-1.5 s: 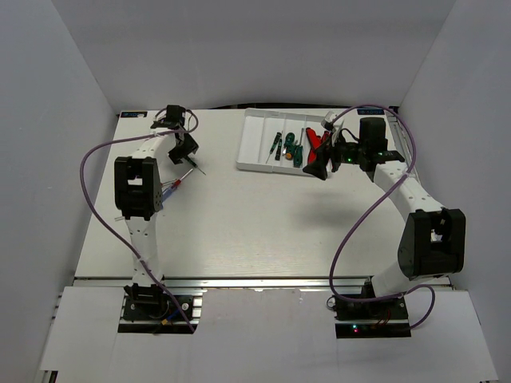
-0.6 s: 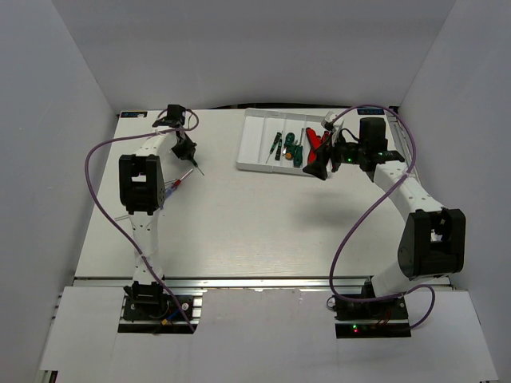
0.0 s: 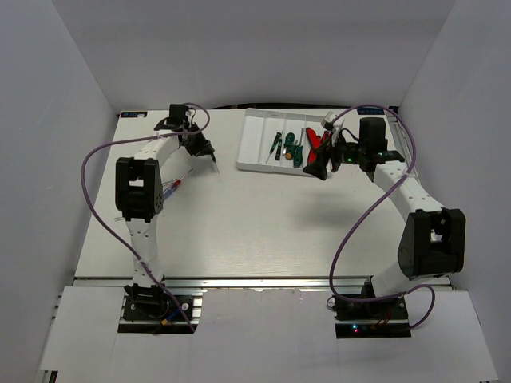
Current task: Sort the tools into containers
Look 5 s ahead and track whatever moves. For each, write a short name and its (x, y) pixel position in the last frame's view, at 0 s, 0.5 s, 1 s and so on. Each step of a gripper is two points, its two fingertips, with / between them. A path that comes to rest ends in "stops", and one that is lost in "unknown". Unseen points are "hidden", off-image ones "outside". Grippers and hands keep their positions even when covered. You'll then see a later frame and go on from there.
small green and black screwdriver: (215, 161) (236, 154) (257, 146) (271, 142) (267, 146) stops
robot's left gripper: (211, 152)/(213, 150) (253, 130)/(255, 129) (271, 135)/(274, 134) (269, 133)/(274, 131) (262, 138)/(268, 137) (200, 154)/(217, 153) (168, 180)/(187, 184) (160, 192)/(174, 196) (161, 190)/(173, 193) (163, 187)/(175, 190) (163, 184)/(175, 187)
robot's right gripper: (303, 169)/(314, 152) (303, 169)/(314, 152) (304, 170)/(314, 153) (304, 172)/(314, 155) (303, 178)/(312, 160) (288, 197)/(285, 173) (283, 203)/(278, 180) stops

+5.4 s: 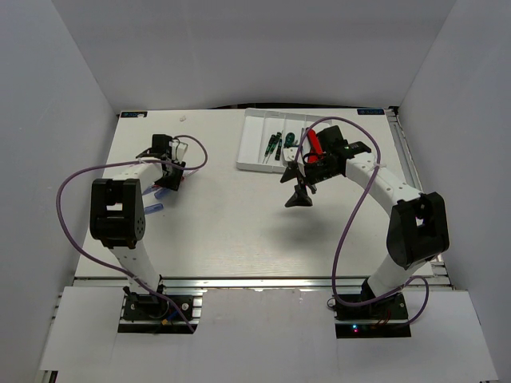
blue and red screwdriver: (175, 184) (185, 184) (195, 184) (214, 172) (236, 155) (247, 140) (251, 143) stops
robot's left gripper: (162, 185)/(174, 189) (166, 188)/(175, 190) (183, 192)/(188, 192) (203, 169)/(208, 168) (244, 147)/(248, 146) (244, 143)/(251, 142) (241, 144)/(249, 142) (169, 177)/(181, 167) (150, 215)/(155, 200) (150, 216)/(152, 206) (153, 213)/(154, 209)

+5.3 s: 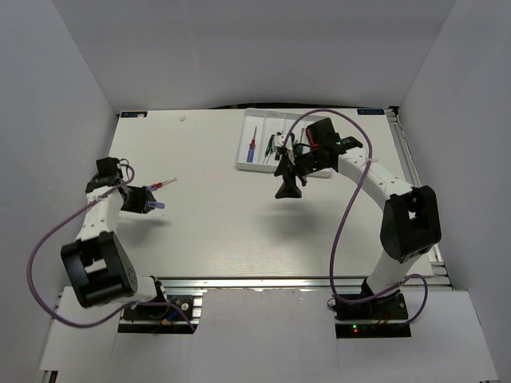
blue and red screwdriver: (141, 202) (182, 180) (215, 173) (221, 173) (222, 163) (238, 141) (245, 140) (244, 144) stops
blue and red screwdriver: (156, 187) (156, 187) hidden (156, 187) hidden (156, 187) hidden hidden hidden (160, 187) (188, 175)
robot's left gripper: (153, 207)/(154, 202) (188, 180)/(190, 178) (222, 190)/(223, 190) (225, 188)/(227, 188) (221, 186)/(230, 186) (191, 171)/(208, 167) (153, 177)/(178, 171) (149, 181)/(170, 186) (148, 183)/(162, 189) (157, 186)/(161, 187) (180, 173)/(183, 173)
robot's right gripper: (275, 196)/(274, 175) (250, 170)/(257, 165) (219, 163)/(223, 163) (213, 166)/(213, 166) (212, 164)/(213, 164) (233, 132)/(235, 131) (247, 124)/(249, 124) (242, 127)/(258, 124) (266, 154)/(273, 134) (288, 173)/(295, 154) (306, 166)/(317, 148)

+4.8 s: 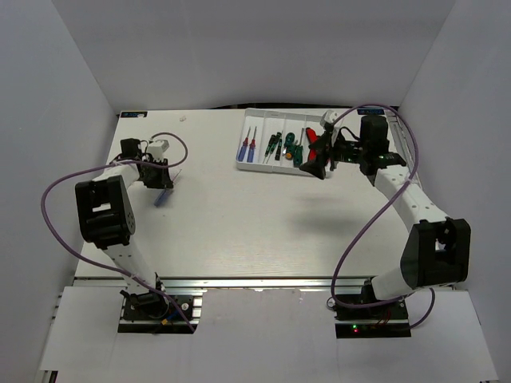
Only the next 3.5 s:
blue and red screwdriver: (168, 188) (226, 151) (250, 132) (248, 138) (248, 144) stops
robot's left gripper: (168, 186)/(172, 186) (227, 150)/(229, 149) (251, 128)/(254, 127) (249, 137)/(254, 134) (242, 136)/(254, 130) (221, 135)/(239, 134) (207, 152)/(227, 160) (204, 158)/(224, 166)
robot's right gripper: (299, 167)/(309, 147) (319, 167)/(332, 153) (327, 172)/(343, 158) (328, 173)/(343, 159) (330, 172)/(345, 158) (335, 158)/(353, 144) (342, 149)/(363, 138) (347, 146)/(371, 138)

